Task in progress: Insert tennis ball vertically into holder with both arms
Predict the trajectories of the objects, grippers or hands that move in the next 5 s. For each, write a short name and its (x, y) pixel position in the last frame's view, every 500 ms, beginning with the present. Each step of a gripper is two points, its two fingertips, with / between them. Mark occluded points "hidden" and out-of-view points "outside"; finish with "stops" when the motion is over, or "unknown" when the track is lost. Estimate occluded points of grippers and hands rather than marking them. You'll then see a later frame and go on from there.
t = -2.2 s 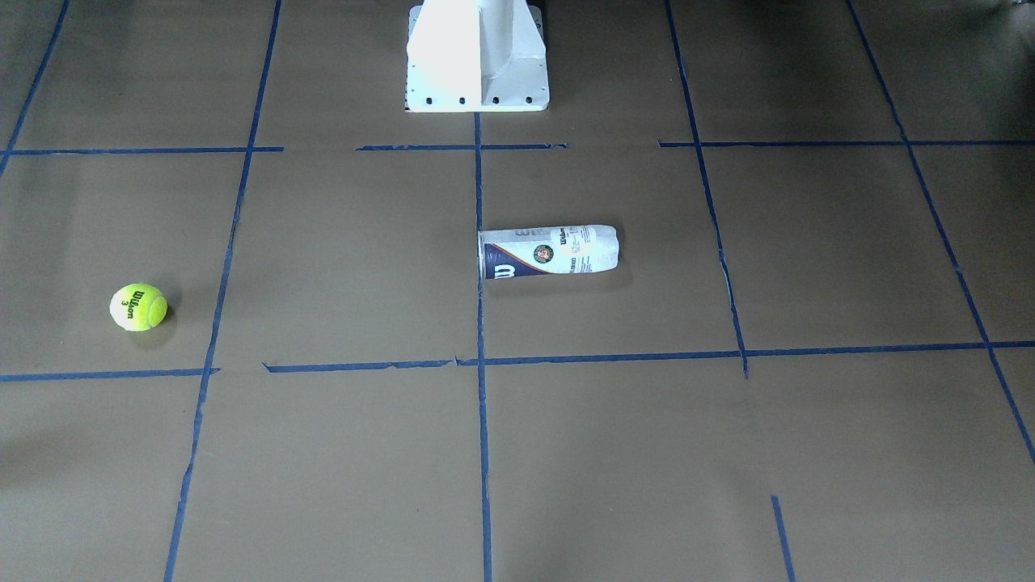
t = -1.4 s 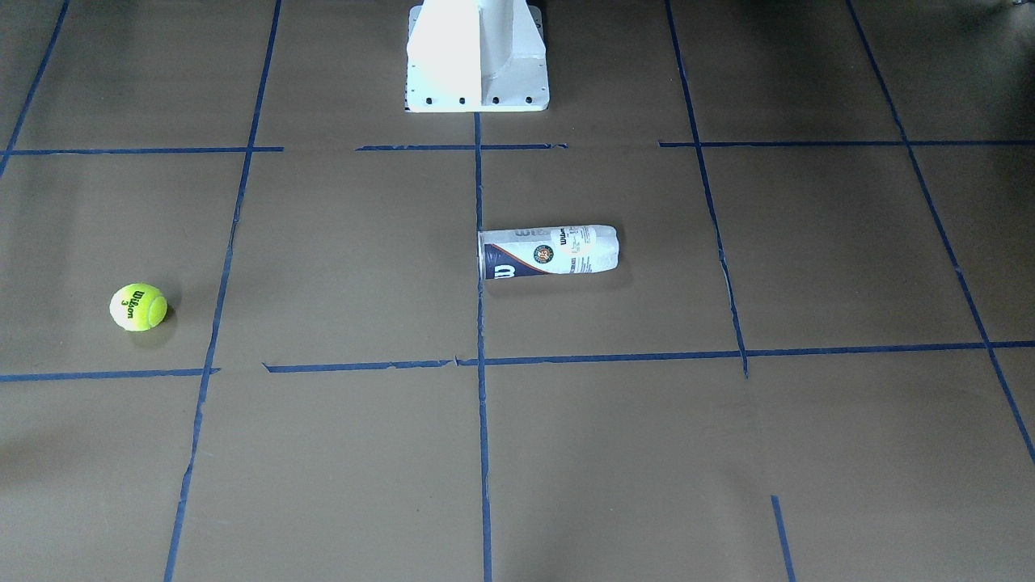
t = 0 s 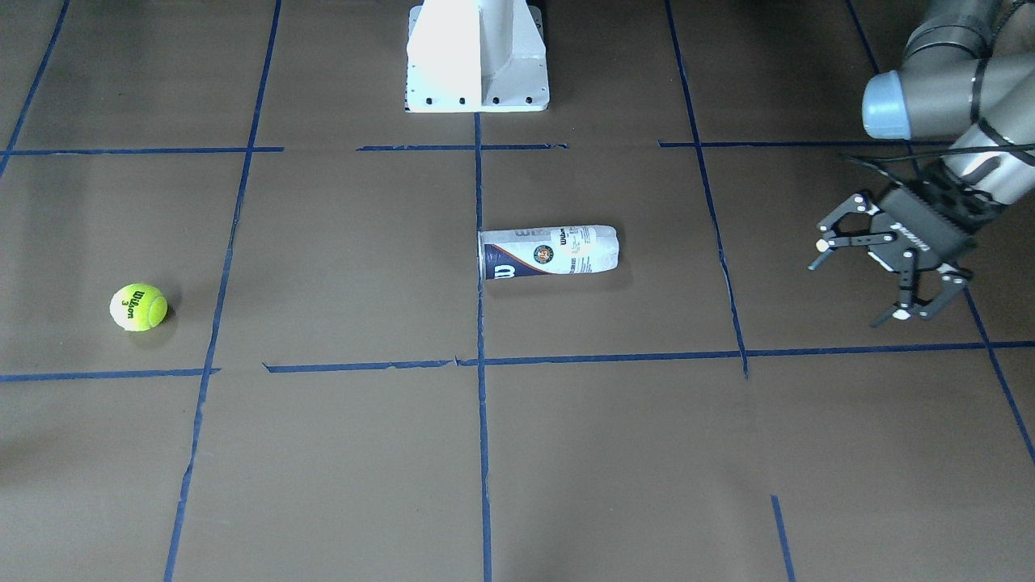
robot's left gripper: (871, 325)/(813, 274) (663, 314)/(627, 260) (537, 277)/(513, 229) (507, 252)/(494, 209) (500, 266)/(490, 224) (499, 265)/(489, 224) (498, 279)/(489, 238) (502, 281)/(493, 241) (503, 282)/(494, 243) (500, 283)/(493, 249) (487, 282)/(478, 247)

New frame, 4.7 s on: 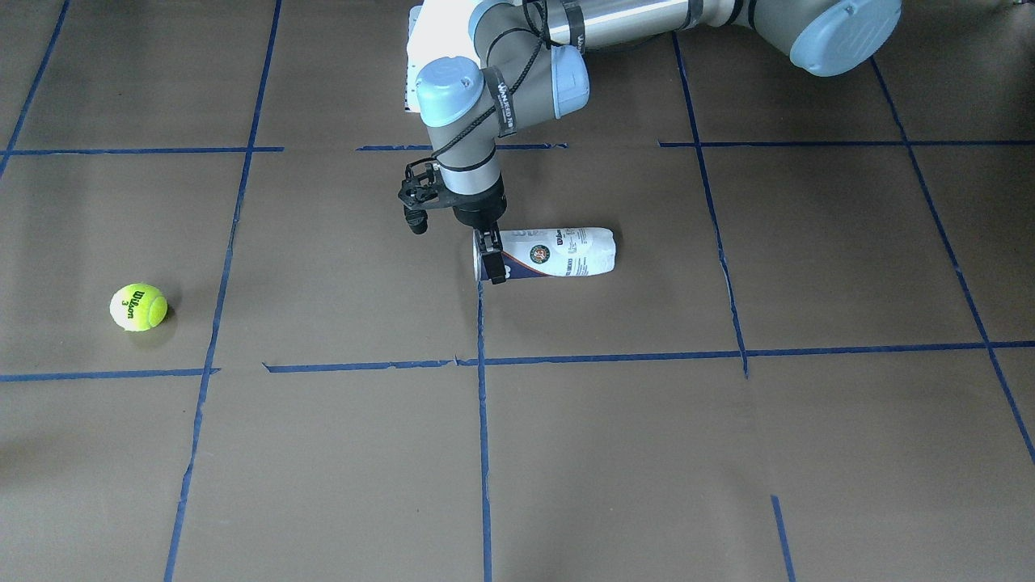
white and navy tennis ball can: (545, 254) (524, 238) (485, 211) (445, 184) (456, 202) (469, 223) (484, 245) stops
robot's left gripper: (496, 284)/(489, 250) (473, 268)/(462, 230) (421, 227)/(403, 183) (420, 195)/(393, 145) (441, 196)/(413, 144) (476, 251)/(447, 204) (485, 260)/(458, 215) stops
robot's right gripper: outside outside outside outside outside outside outside outside outside (13, 282)/outside (100, 310)/(29, 337)

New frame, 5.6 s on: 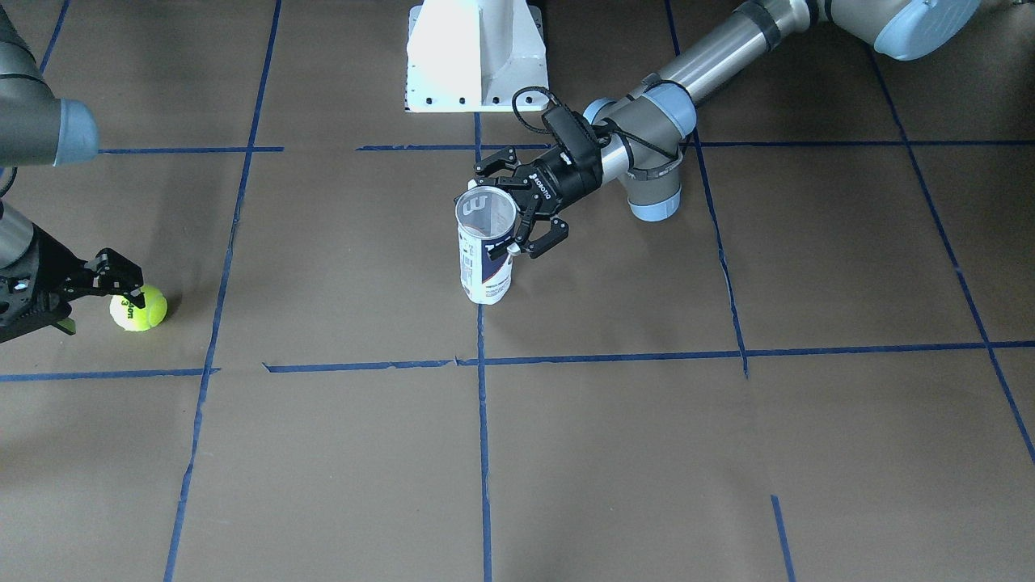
yellow tennis ball: (139, 307) (145, 308) (151, 308) (157, 309) (244, 281) (335, 251) (447, 191) (470, 182) hidden hidden hidden
robot's right gripper: (150, 301)/(88, 325) (162, 301)/(102, 324) (173, 303)/(118, 325) (192, 302)/(149, 321) (261, 295)/(214, 311) (372, 252)/(320, 264) (486, 189)/(433, 196) (504, 182)/(452, 188) (502, 193)/(451, 197) (514, 188)/(441, 194) (500, 196)/(426, 204)

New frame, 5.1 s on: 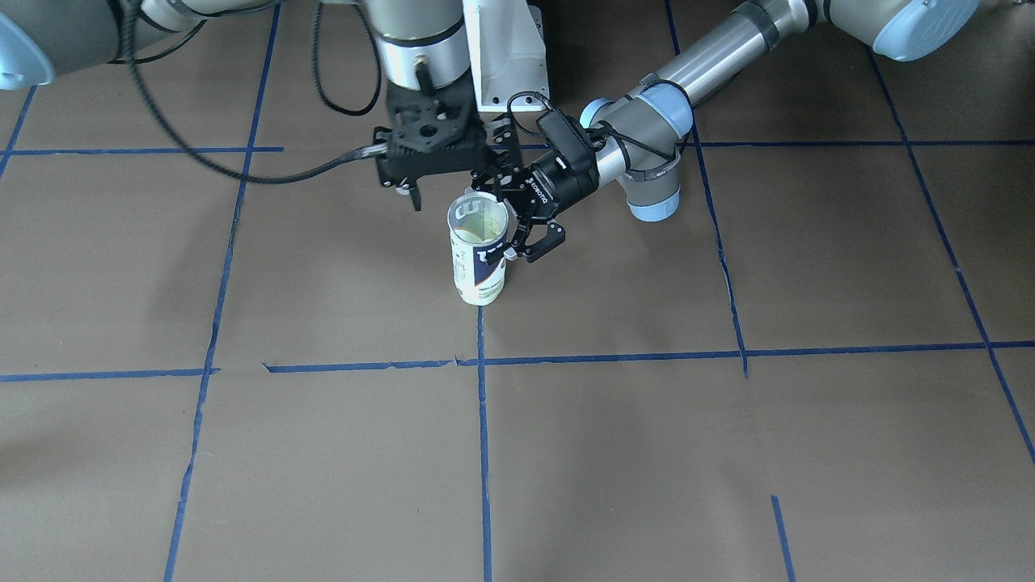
robot's right gripper: (489, 201)/(414, 210) (347, 264)/(265, 280) (188, 315)/(99, 342) (21, 385)/outside outside outside outside outside outside outside outside

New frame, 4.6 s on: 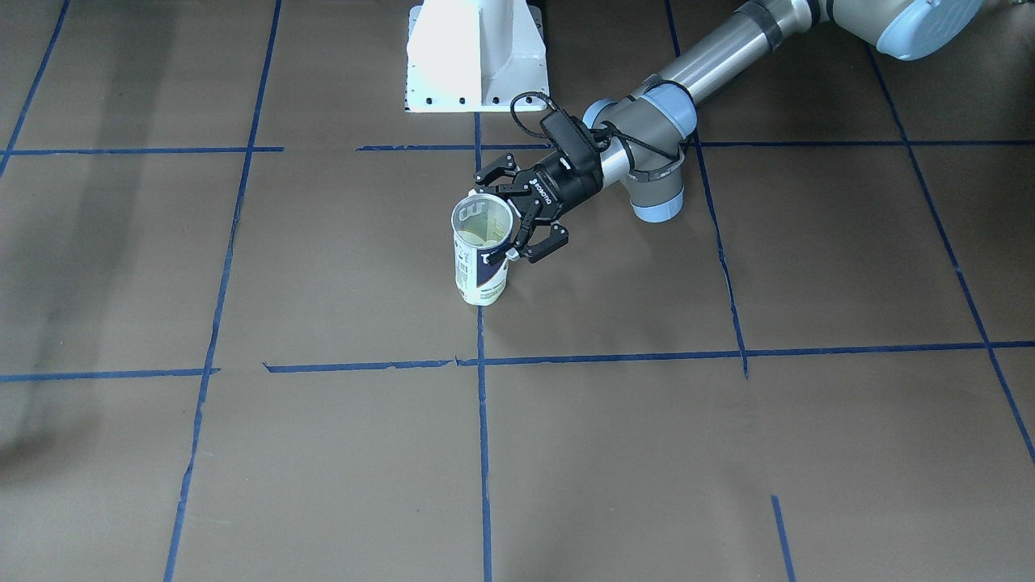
yellow tennis ball: hidden (0, 462) (87, 401) (222, 305) (358, 209) (438, 180) (471, 197) (473, 216) (474, 233) (474, 243) (473, 247)
robot's right gripper: outside outside (79, 378)/(19, 402) (296, 231)/(239, 245) (426, 170)/(371, 180) (476, 174)/(421, 183) (498, 189)/(445, 196) (497, 192)/(444, 199) (507, 187)/(432, 196) (496, 187)/(420, 198) (405, 224)/(324, 240)

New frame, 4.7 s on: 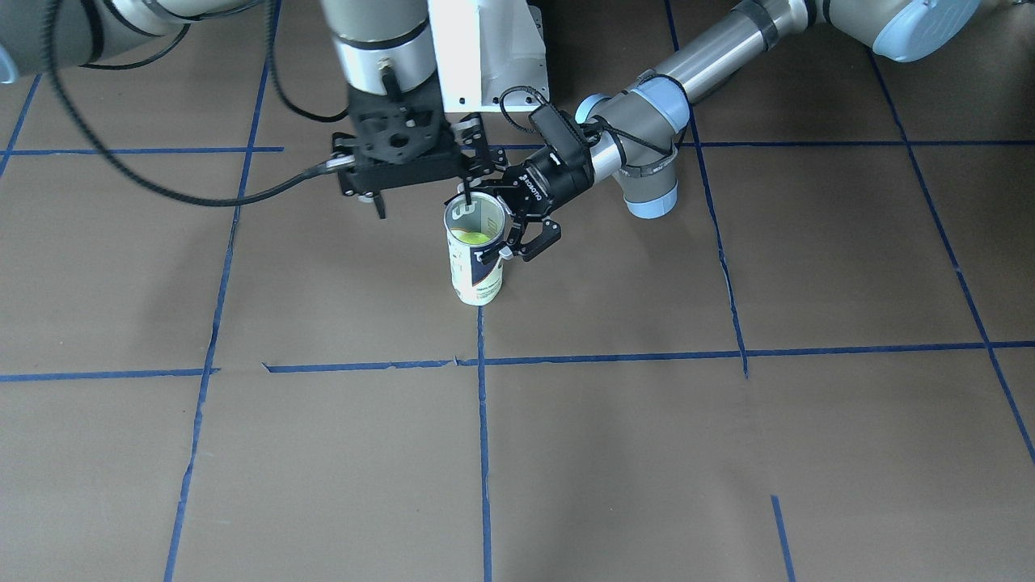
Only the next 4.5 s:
robot's left gripper: (476, 262)/(444, 215) (481, 255)/(443, 202) (483, 247)/(438, 192) (594, 322)/(536, 265) (785, 392)/(708, 336) (982, 382)/(892, 348) outside/(1027, 303) outside outside outside
robot's right gripper: (462, 201)/(384, 214) (344, 248)/(260, 269) (178, 292)/(89, 322) outside outside outside outside stops

